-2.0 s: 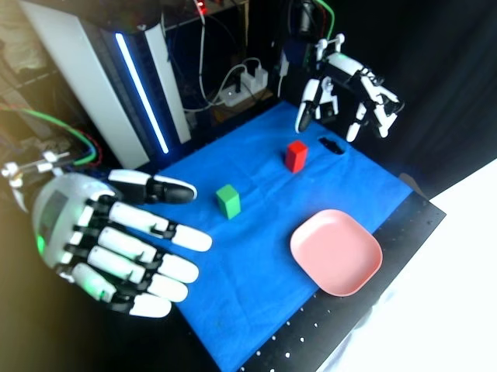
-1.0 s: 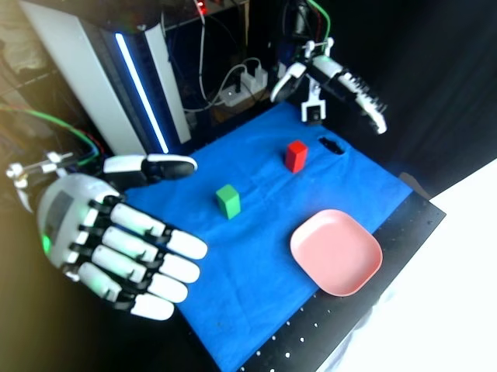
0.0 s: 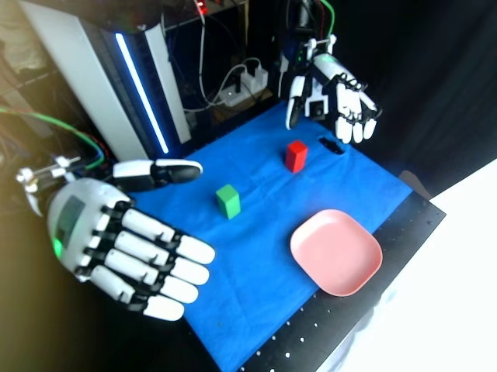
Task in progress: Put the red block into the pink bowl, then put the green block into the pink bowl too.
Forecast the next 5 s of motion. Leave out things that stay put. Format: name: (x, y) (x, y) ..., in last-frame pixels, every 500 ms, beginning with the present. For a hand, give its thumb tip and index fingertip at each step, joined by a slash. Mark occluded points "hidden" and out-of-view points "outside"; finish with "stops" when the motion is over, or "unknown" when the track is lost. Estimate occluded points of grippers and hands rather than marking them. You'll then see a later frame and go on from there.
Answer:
red block: (296, 157) (296, 157) (296, 157) (296, 157) (296, 157) (296, 157) (296, 157) (297, 158) (302, 158) (317, 155) (339, 150)
left robot hand: (201, 170)/(214, 256) (202, 170)/(216, 255) (203, 171)/(219, 255) (204, 171)/(221, 254) (204, 171)/(221, 254) (204, 170)/(222, 253) (205, 170)/(224, 252) (204, 172)/(221, 253) (204, 171)/(221, 252) (205, 170)/(223, 250) (206, 170)/(225, 249)
right robot hand: (289, 128)/(345, 142) (289, 131)/(341, 145) (288, 133)/(336, 149) (286, 137)/(329, 154) (281, 142)/(317, 163) (278, 146)/(306, 168) (276, 148)/(300, 168) (281, 154)/(293, 164) (288, 156)/(296, 161) (302, 153)/(312, 158) (323, 150)/(335, 153)

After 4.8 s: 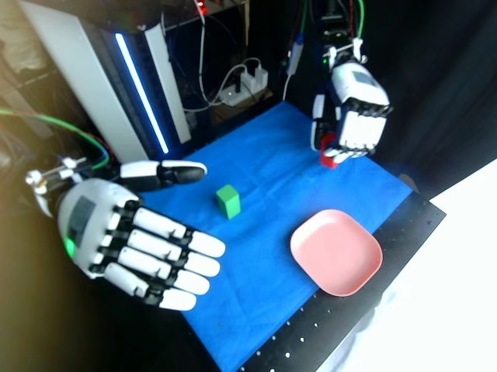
red block: (330, 150) (353, 150) (371, 157) (381, 163) (373, 174) (356, 193) (346, 207) (339, 216) (337, 219) (330, 226) hidden
left robot hand: (206, 170)/(224, 250) (207, 170)/(226, 248) (209, 163)/(234, 236) (211, 160)/(241, 228) (214, 160)/(246, 225) (216, 160)/(250, 219) (218, 157)/(256, 212) (220, 157)/(259, 208) (221, 156)/(261, 206) stops
right robot hand: (315, 150)/(326, 153) (335, 151)/(348, 153) (352, 158)/(367, 160) (360, 165)/(377, 167) (352, 174)/(368, 178) (337, 191)/(350, 198) (328, 204)/(341, 211) (320, 213)/(332, 221) (318, 217)/(328, 227) (314, 222)/(324, 233) (311, 222)/(336, 260)

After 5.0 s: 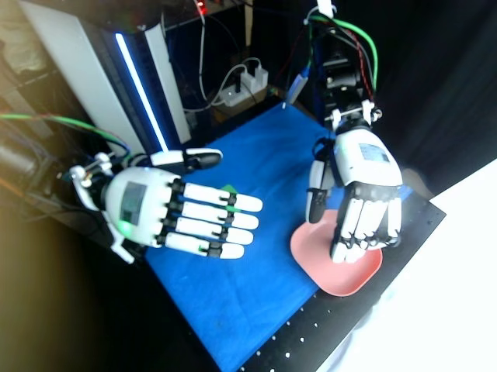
left robot hand: (222, 156)/(262, 205) (222, 160)/(263, 208) (217, 163)/(259, 207) (214, 167)/(253, 204) (214, 173)/(249, 201) (214, 178)/(244, 197) (216, 182)/(246, 198) (217, 185)/(249, 199) (218, 184)/(252, 199) (220, 186)/(250, 199) (221, 191)/(244, 198)
right robot hand: (311, 222)/(336, 260) (352, 198)/(382, 228) (359, 191)/(388, 219) (359, 191)/(384, 218) (361, 193)/(380, 220) (362, 195)/(376, 221) (362, 195)/(373, 222) (363, 195)/(371, 222) (356, 195)/(370, 221) stops

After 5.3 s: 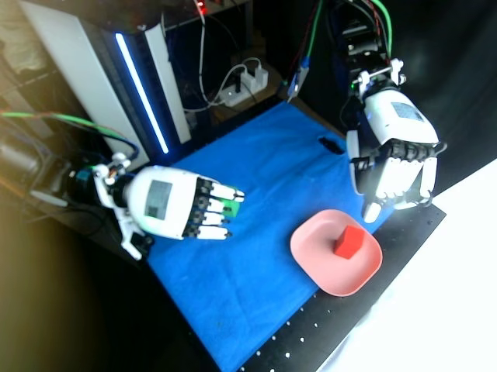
green block: (229, 202) (230, 202) (235, 200) (242, 199) (247, 204) (258, 216) (276, 228) (289, 241) (301, 254) (287, 281) (280, 287)
left robot hand: (221, 191)/(243, 198) (223, 191)/(245, 198) (228, 188)/(248, 194) (233, 187)/(254, 192) (238, 191)/(259, 198) (248, 202)/(269, 208) (266, 213)/(288, 222) (279, 227)/(300, 237) (291, 241)/(311, 253) (295, 248)/(319, 261) (297, 249)/(326, 263)
right robot hand: (360, 195)/(369, 222) (359, 195)/(368, 222) (358, 195)/(367, 222) (353, 195)/(367, 222) (344, 194)/(367, 222) (352, 195)/(359, 220) (342, 194)/(354, 222) (339, 192)/(346, 215) (335, 191)/(338, 208) (337, 191)/(337, 198) (340, 189)/(339, 193)

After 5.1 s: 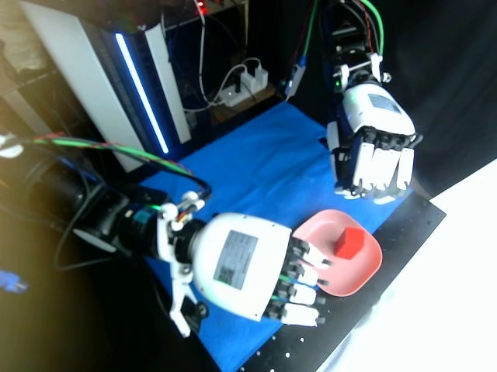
left robot hand: (297, 250)/(327, 263) (301, 250)/(334, 266) (289, 255)/(321, 271) (279, 259)/(310, 277) (273, 264)/(302, 286) (267, 270)/(294, 294) (263, 275)/(287, 297) (263, 275)/(292, 300) (264, 276)/(297, 302) (263, 276)/(295, 303) (262, 276)/(288, 299)
right robot hand: (341, 188)/(339, 192) (340, 188)/(340, 200) (342, 188)/(344, 210) (343, 187)/(346, 209) (343, 186)/(346, 208) (343, 185)/(346, 207) (343, 185)/(345, 206) (341, 185)/(342, 198) (339, 185)/(339, 191) (337, 184)/(337, 188) (338, 184)/(340, 198)

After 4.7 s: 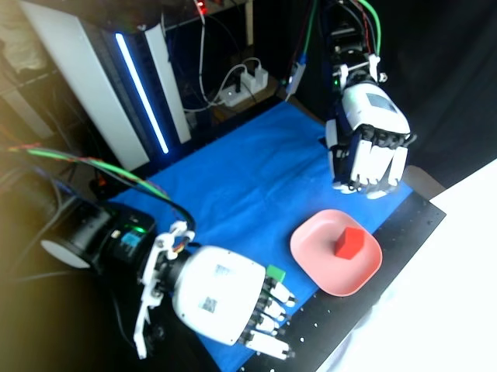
green block: (271, 281) (273, 281) (274, 277) (281, 270) hidden hidden hidden hidden hidden hidden hidden
left robot hand: (262, 276)/(293, 302) (262, 276)/(285, 297) (264, 272)/(287, 293) (274, 264)/(297, 283) (290, 257)/(313, 275) (303, 256)/(326, 272) (314, 256)/(336, 272) (322, 252)/(349, 269) (328, 245)/(365, 266) (333, 226)/(379, 240) (339, 198)/(392, 199)
right robot hand: (337, 184)/(337, 188) (339, 184)/(342, 205) (340, 184)/(342, 204) (340, 184)/(341, 202) (337, 184)/(341, 203) (334, 177)/(342, 198) (323, 159)/(350, 179) (307, 139)/(360, 152) (297, 130)/(364, 134) (299, 129)/(372, 130) (308, 133)/(384, 136)

